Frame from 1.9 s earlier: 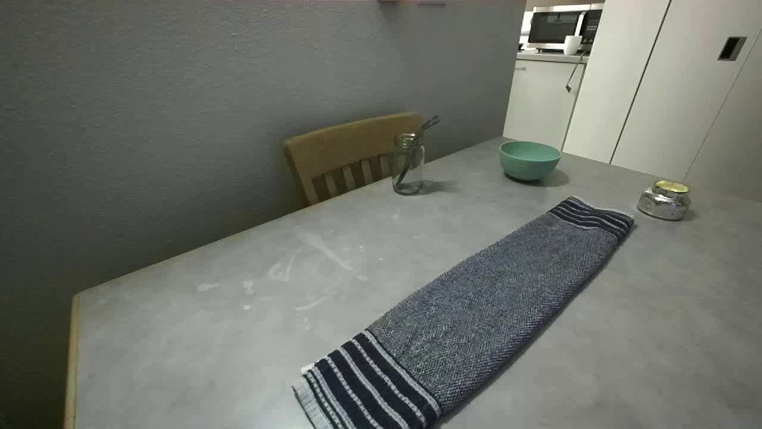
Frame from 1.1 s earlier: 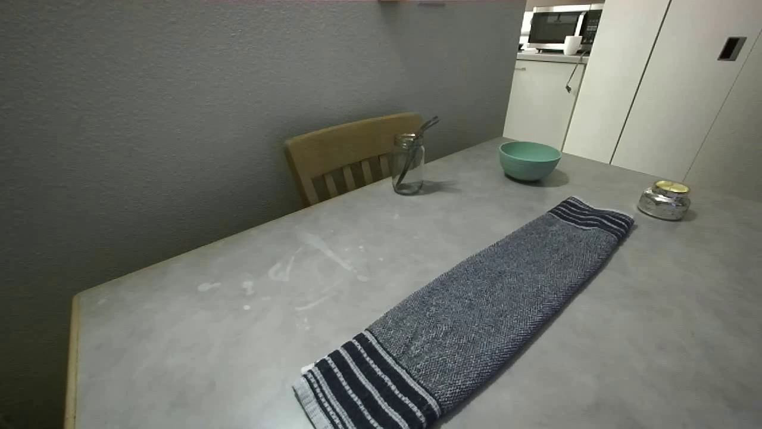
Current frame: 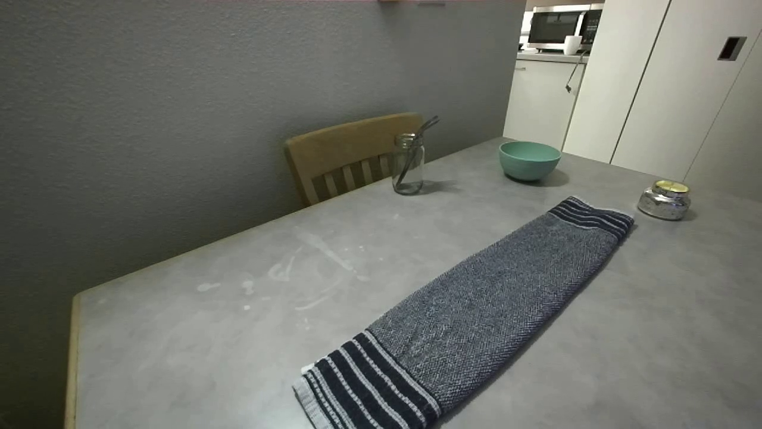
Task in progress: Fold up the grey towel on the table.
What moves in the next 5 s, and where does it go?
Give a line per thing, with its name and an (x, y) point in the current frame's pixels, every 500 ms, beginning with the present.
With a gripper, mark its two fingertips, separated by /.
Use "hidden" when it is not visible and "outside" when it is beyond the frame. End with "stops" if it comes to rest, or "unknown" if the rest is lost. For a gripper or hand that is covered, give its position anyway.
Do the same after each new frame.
gripper: outside (754, 46)/outside (737, 48)/outside (607, 93)/(603, 94) (525, 148)/(508, 155) (512, 154)/(469, 166) (448, 215)/(393, 245) (442, 214)/(387, 244) (427, 223)/(367, 261) (384, 274)/(324, 327) (377, 284)/(317, 338)

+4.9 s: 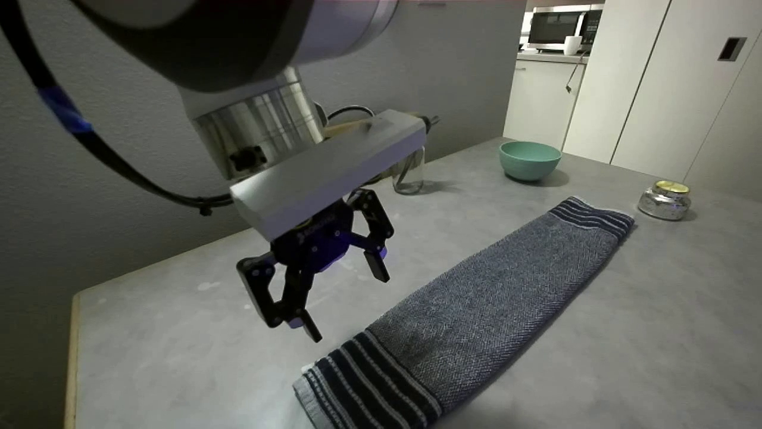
gripper: (377, 278)/(317, 331) (376, 319)/(317, 380) (382, 359)/outside (383, 363)/outside (397, 378)/outside (373, 382)/outside (366, 379)/outside (367, 384)/outside (378, 378)/(321, 424) (382, 393)/(355, 414) (360, 389)/(354, 394)

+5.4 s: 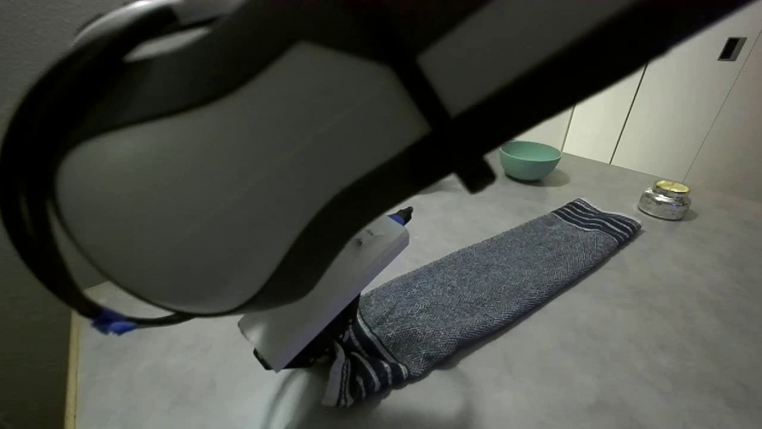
grey striped towel: (476, 292) (468, 280) (479, 283) (500, 287) (523, 291) (523, 293) (517, 274) (538, 245) (557, 233) (579, 212) (602, 206)
gripper: (341, 353)/(336, 358) (328, 309)/(324, 313) (360, 304)/(358, 309) (495, 281)/(497, 286) (539, 262)/(542, 267) (531, 268)/(534, 273) (502, 239)/(503, 243) (555, 173)/(556, 176) (605, 161)/(606, 163) (641, 135)/(644, 136) (679, 123)/(683, 124)

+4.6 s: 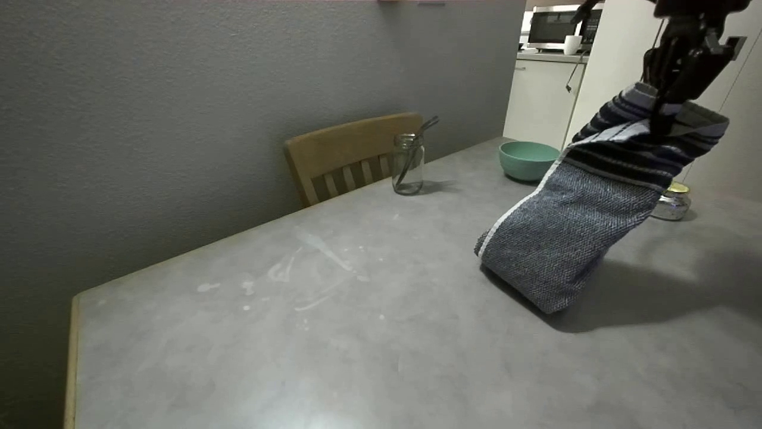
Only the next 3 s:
grey striped towel: (585, 207) (606, 205) (607, 212) (606, 219) (599, 228) (591, 237) (586, 244)
gripper: (652, 130)/(655, 131) (683, 125)/(687, 126) (684, 138)/(687, 139) (661, 138)/(664, 139) (631, 125)/(644, 132) (630, 101)/(643, 113) (663, 74)/(660, 87)

